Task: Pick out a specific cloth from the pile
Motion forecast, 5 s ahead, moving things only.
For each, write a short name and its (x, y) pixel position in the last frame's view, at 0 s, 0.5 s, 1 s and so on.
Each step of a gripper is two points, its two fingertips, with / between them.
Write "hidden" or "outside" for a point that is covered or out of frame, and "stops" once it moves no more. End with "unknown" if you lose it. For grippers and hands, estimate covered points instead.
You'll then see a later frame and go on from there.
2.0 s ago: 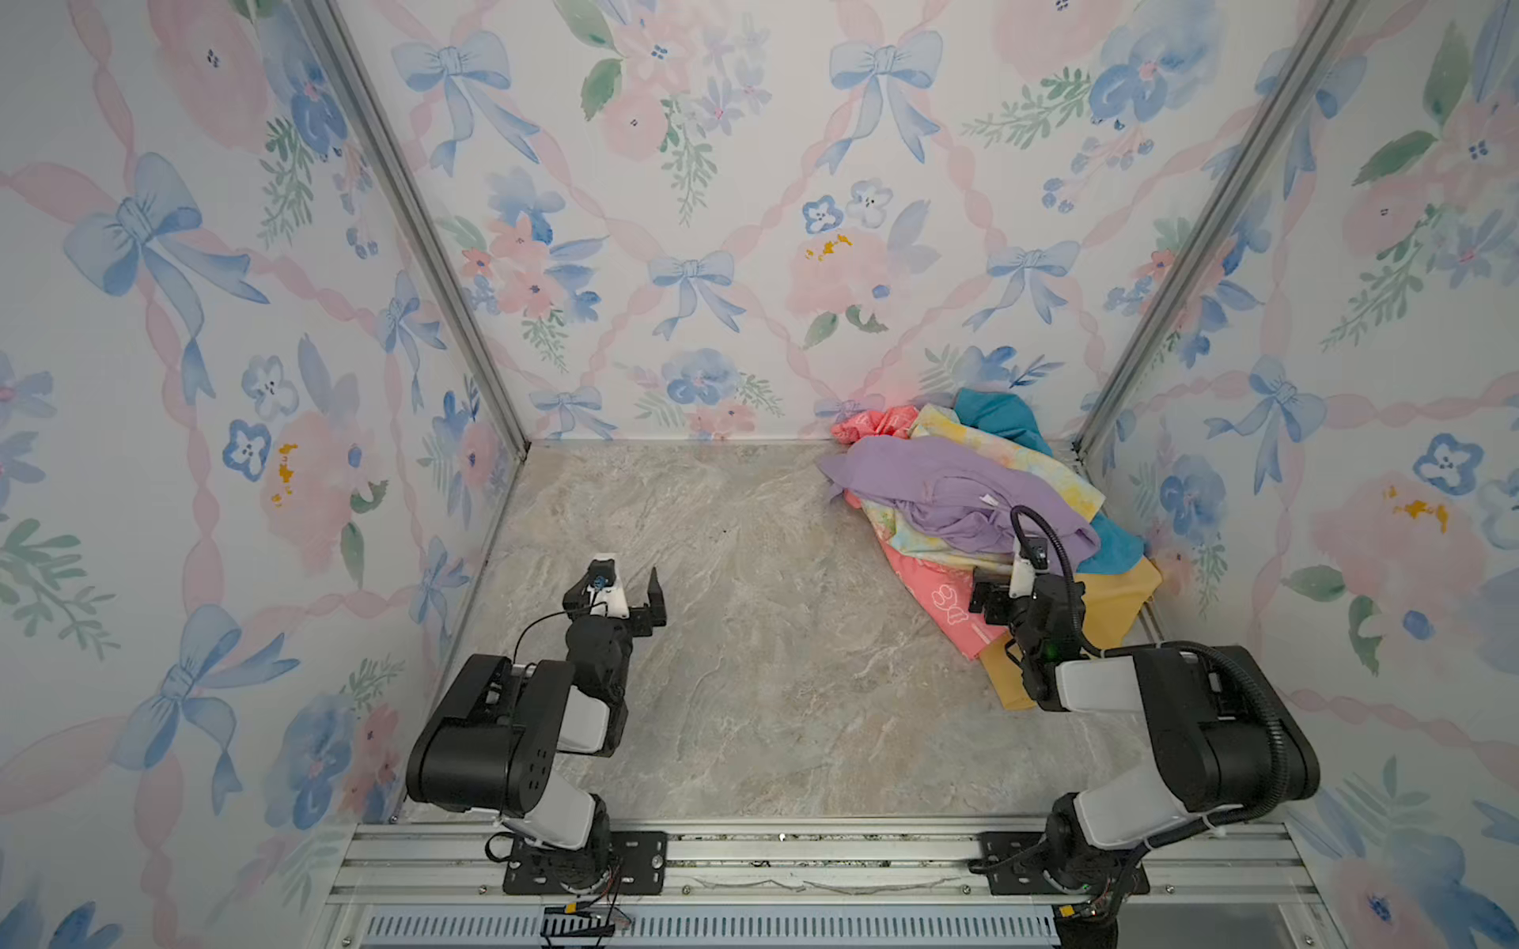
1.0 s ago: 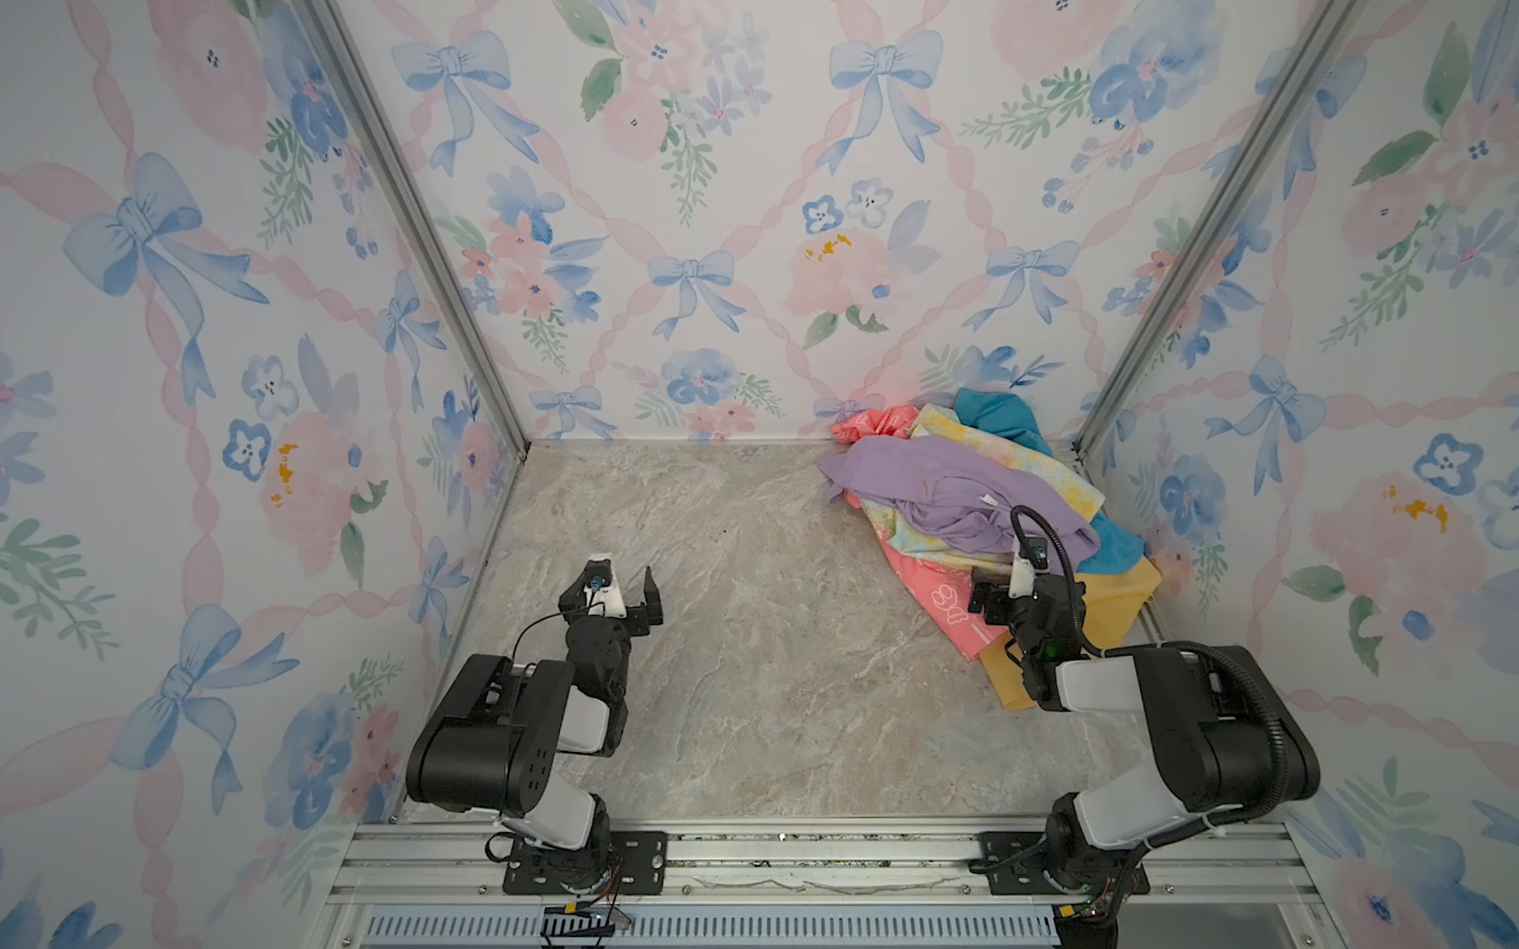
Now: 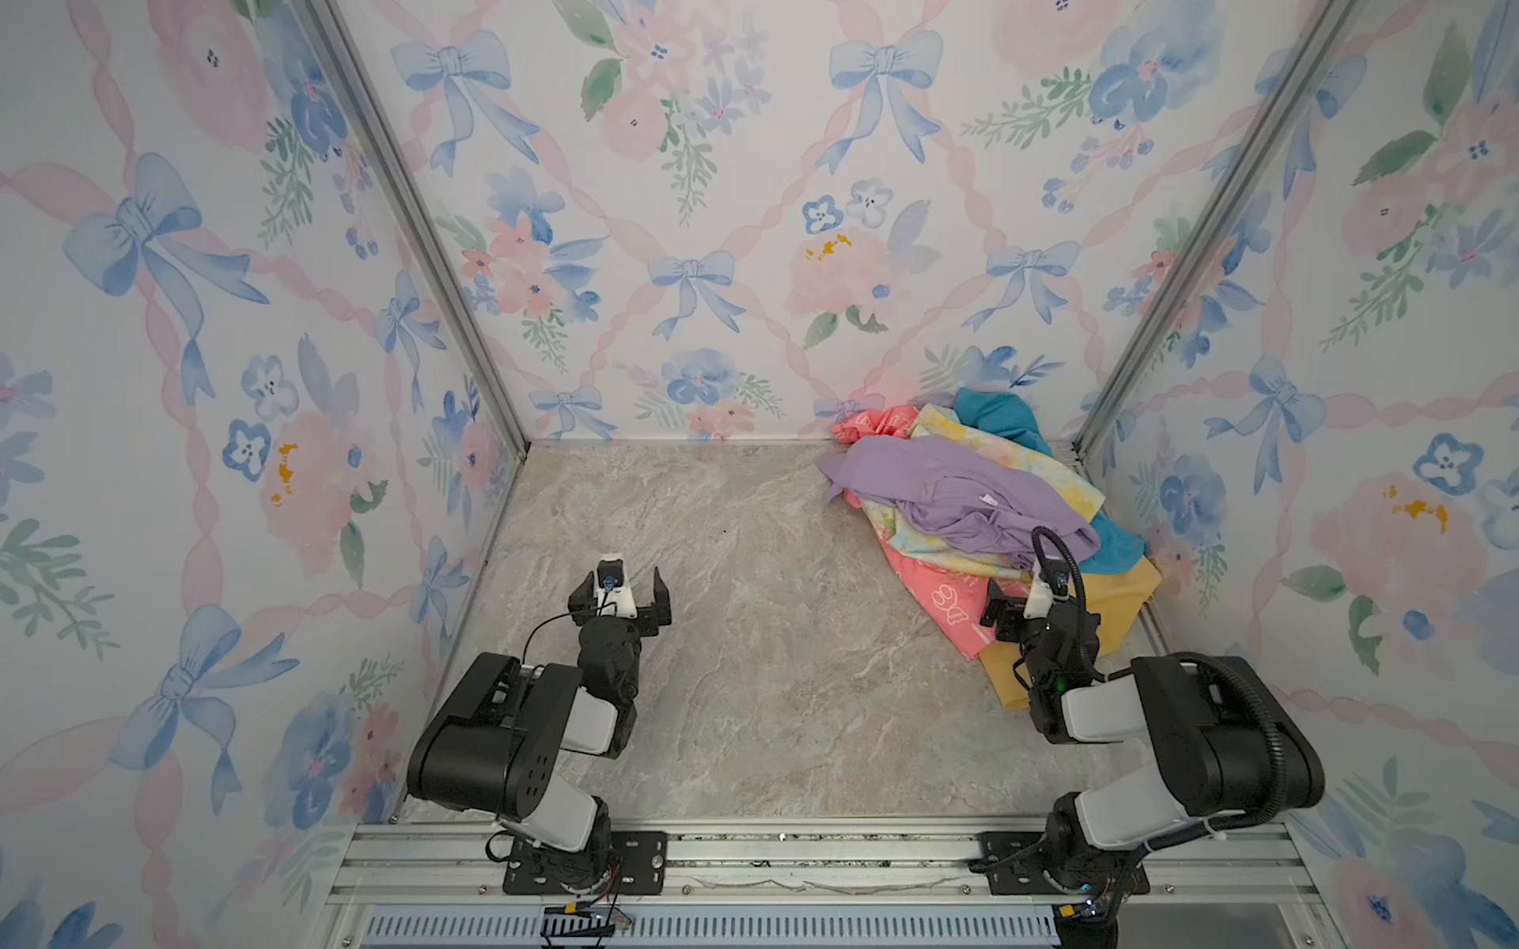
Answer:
robot's left gripper: (596, 574)/(657, 572) (596, 561)/(658, 557) (632, 510)/(694, 508) (685, 499)/(743, 505) (711, 509)/(767, 514) (778, 534)/(832, 553) (861, 606)/(912, 650) (892, 648)/(939, 704) (888, 645)/(936, 699) (873, 627)/(923, 674) (870, 624)/(920, 669)
robot's right gripper: (991, 582)/(1049, 588) (968, 584)/(1030, 585) (980, 580)/(1044, 584) (979, 534)/(1048, 540) (1034, 519)/(1109, 537) (1066, 554)/(1133, 588) (1073, 605)/(1132, 652) (1047, 661)/(1094, 706) (1012, 665)/(1057, 701) (1002, 669)/(1038, 694) (999, 676)/(1016, 687)

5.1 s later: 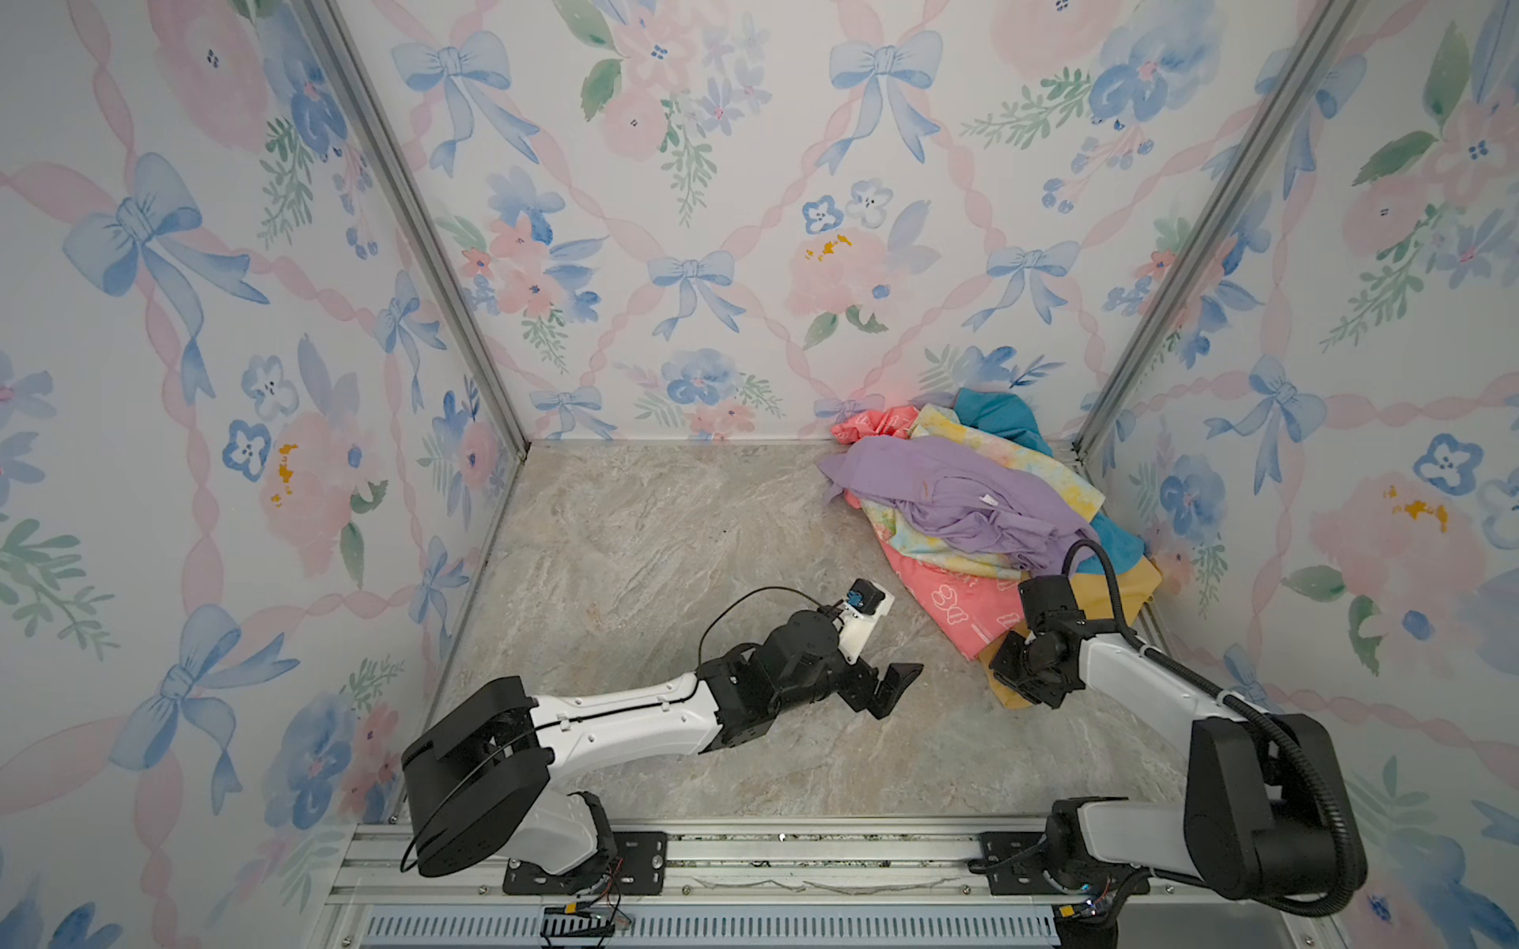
yellow cloth: (1063, 619) (1065, 617) (1073, 605) (1081, 593) (1092, 585) (1111, 594) (1069, 600) (1017, 585) (994, 577) (993, 582) (994, 590)
robot's left gripper: (870, 623)/(920, 668) (871, 624)/(921, 669) (871, 624)/(922, 668) (869, 622)/(920, 666) (865, 622)/(917, 665) (862, 623)/(914, 665) (849, 610)/(902, 650) (815, 564)/(871, 598) (824, 560)/(875, 601) (883, 553)/(934, 598) (925, 522)/(977, 567)
robot's right gripper: (1000, 676)/(1013, 684) (1011, 671)/(1013, 672) (1042, 619)/(1043, 620) (1095, 571)/(1097, 572) (1146, 524)/(1148, 525) (1171, 482)/(1173, 483) (1126, 449)/(1128, 450) (980, 433)/(982, 433) (941, 434)/(943, 434) (968, 438)/(970, 438) (951, 451)/(953, 451)

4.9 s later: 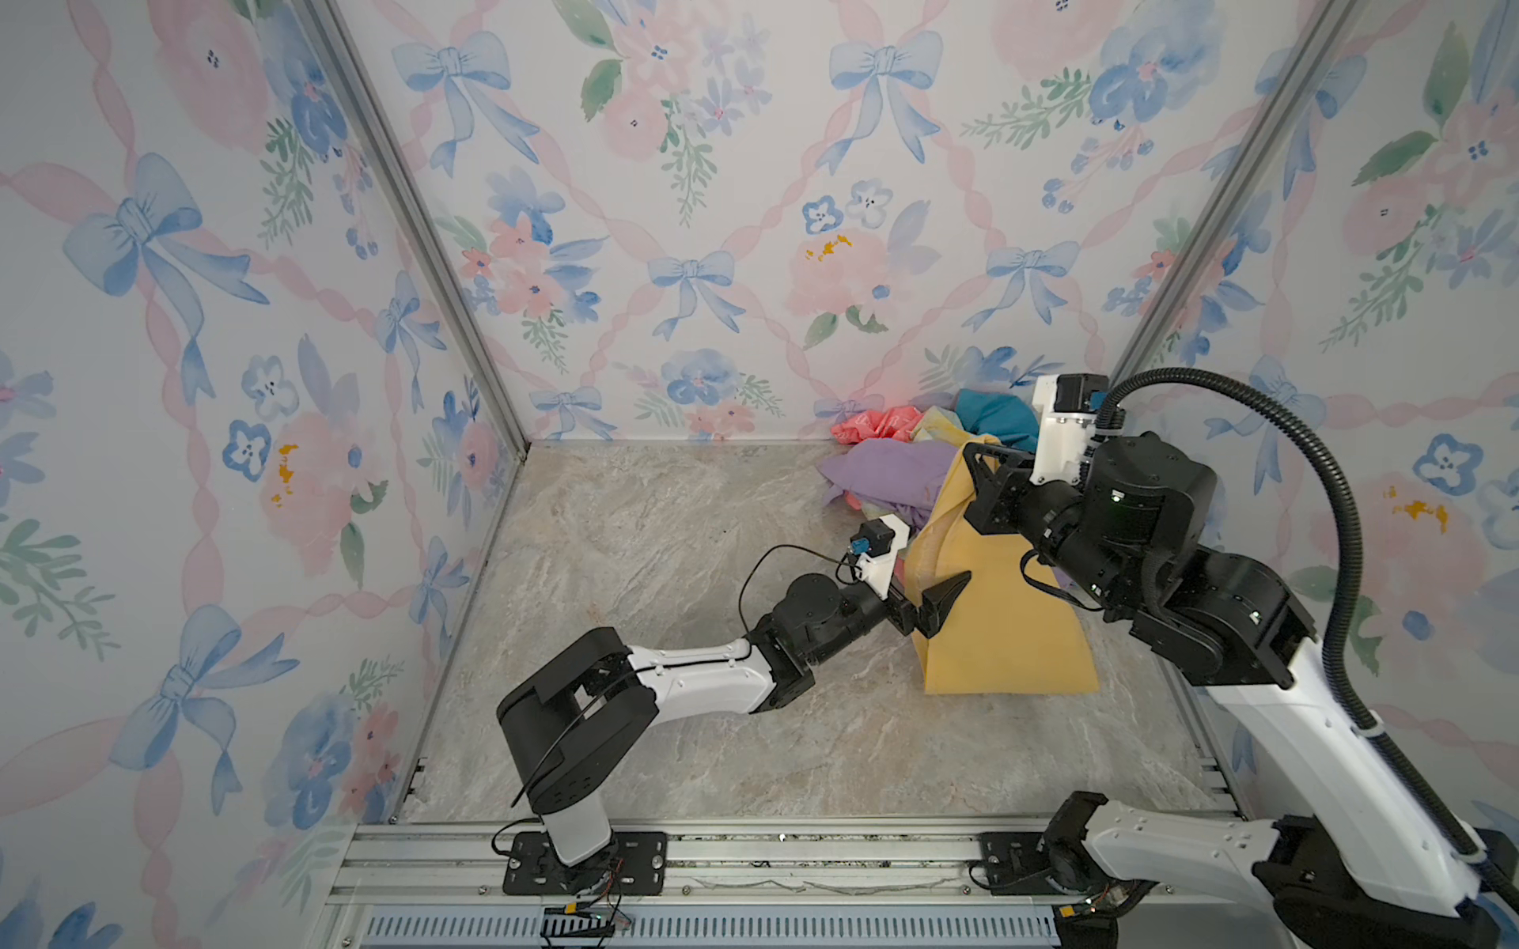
yellow cloth: (997, 591) (987, 588) (974, 564) (924, 530) (860, 493) (751, 465) (666, 468) (651, 483) (636, 499) (635, 517) (636, 521)
robot's left gripper: (917, 530)/(969, 575) (945, 523)/(947, 525) (923, 498)/(925, 500) (924, 460)/(926, 462) (846, 401)/(848, 402) (722, 373)/(725, 374) (629, 378)/(632, 378) (606, 404)/(609, 404) (571, 423)/(574, 422) (588, 475)/(590, 473) (585, 479)/(586, 478)
robot's right gripper: (966, 447)/(968, 447) (939, 454)/(941, 454) (948, 456)/(964, 458) (969, 470)/(1009, 475) (976, 496)/(1024, 499) (915, 545)/(973, 532) (865, 570)/(925, 544) (854, 582)/(912, 554) (867, 573)/(926, 550) (864, 575)/(921, 556) (908, 568)/(968, 559)

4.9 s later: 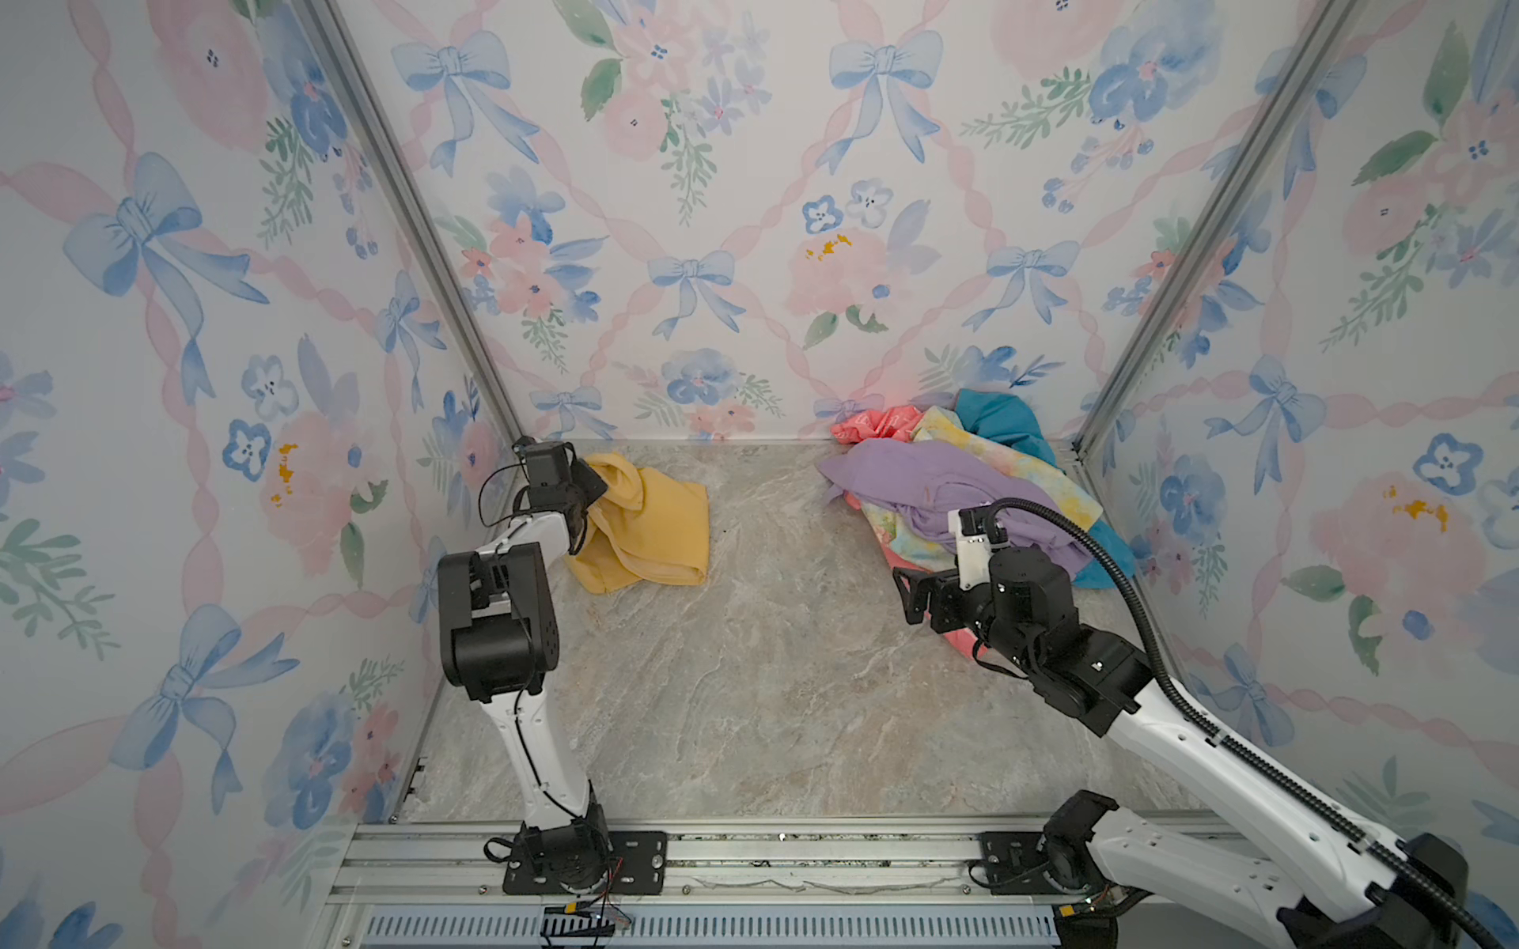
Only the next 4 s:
robot's left gripper: (584, 480)/(586, 479) (574, 501)/(600, 477) (565, 509)/(609, 479) (560, 518)/(611, 493) (564, 530)/(624, 514) (572, 575)/(630, 559) (586, 582)/(645, 574) (567, 579)/(626, 568) (592, 576)/(652, 573)
robot's right gripper: (896, 571)/(954, 559) (934, 558)/(995, 555) (942, 559)/(1004, 558) (950, 570)/(1011, 568) (972, 571)/(1039, 570) (1005, 589)/(1071, 601) (1003, 589)/(1067, 602) (997, 578)/(1059, 589) (984, 562)/(1043, 567)

